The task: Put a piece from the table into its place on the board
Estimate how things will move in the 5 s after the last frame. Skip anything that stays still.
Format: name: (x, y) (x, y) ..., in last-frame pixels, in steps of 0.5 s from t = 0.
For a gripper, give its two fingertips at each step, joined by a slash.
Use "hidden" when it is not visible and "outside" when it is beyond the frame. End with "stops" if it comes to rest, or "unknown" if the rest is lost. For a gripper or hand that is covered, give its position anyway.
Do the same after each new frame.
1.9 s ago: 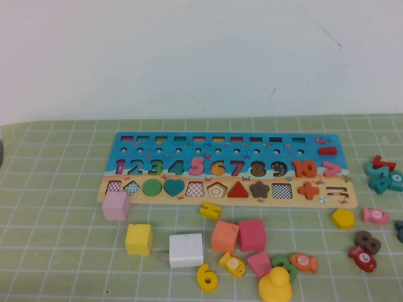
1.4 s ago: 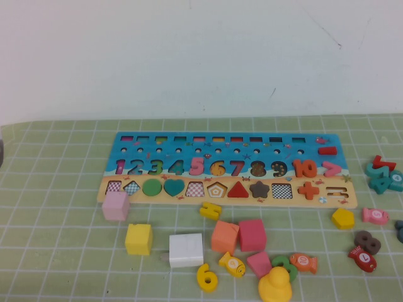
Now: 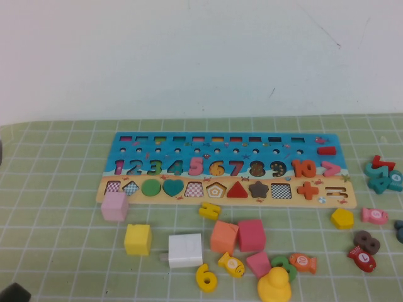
yellow number 6 piece: (207, 278) (207, 278) (207, 278) (207, 278) (207, 278) (207, 278) (208, 279) (205, 259) hidden (212, 164) (216, 165)
robot's left gripper: (22, 291)/(22, 291) (82, 256)/(82, 256) (190, 280)/(190, 280) (199, 270)/(207, 279) (203, 268)/(225, 279) (206, 268)/(228, 276) (209, 269)/(228, 277) (202, 249)/(222, 258) (209, 185)/(227, 196) (209, 149)/(224, 158) (213, 153)/(226, 162)

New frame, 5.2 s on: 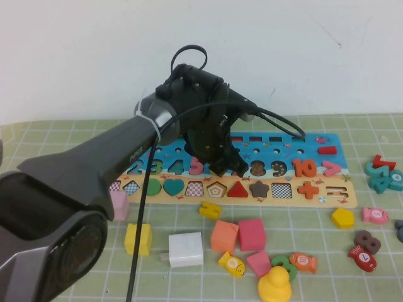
robot's left gripper: (216, 153)/(229, 162) (218, 153)/(232, 161) (214, 151)/(228, 160) (211, 151)/(232, 163) (219, 120)/(235, 128) (215, 130)/(215, 130) (214, 143)/(215, 143) (215, 148)/(215, 148) (213, 153)/(213, 153) (211, 96)/(211, 96) (207, 88)/(207, 88)

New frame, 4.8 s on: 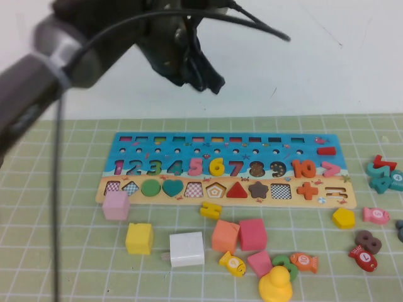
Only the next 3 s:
robot's left gripper: (194, 67)/(194, 67) (169, 138)/(169, 138) (87, 230)/(87, 230) outside outside outside outside

